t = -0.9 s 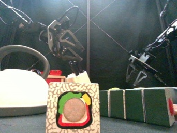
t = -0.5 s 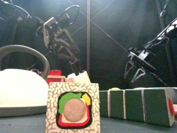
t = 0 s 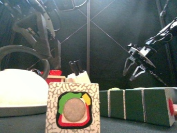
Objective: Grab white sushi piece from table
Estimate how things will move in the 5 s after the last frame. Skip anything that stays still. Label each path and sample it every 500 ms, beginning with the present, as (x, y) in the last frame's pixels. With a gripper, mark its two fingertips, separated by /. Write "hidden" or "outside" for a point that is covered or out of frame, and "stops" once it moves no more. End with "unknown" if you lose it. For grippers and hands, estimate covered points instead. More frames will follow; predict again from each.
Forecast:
white sushi piece: hidden hidden hidden hidden hidden (84, 105) (85, 105) (87, 105) stops
left gripper: (46, 58)/(57, 69) (38, 46)/(58, 65) (53, 65)/(64, 80) (58, 86)/(66, 95) (63, 108)/(67, 108) (70, 114)/(72, 110) (76, 113)/(77, 109) (79, 108)/(84, 104) (81, 103)/(89, 100) (83, 101)/(92, 99) (85, 111)/(93, 106)
right gripper: (124, 76)/(131, 81) (125, 76)/(132, 82) (127, 78)/(133, 83) (127, 79)/(134, 84) (128, 80)/(135, 85) (128, 82)/(135, 86) (128, 82)/(135, 86) (129, 84)/(136, 88) (129, 85)/(136, 89) (129, 85)/(136, 89) (130, 87)/(137, 90)

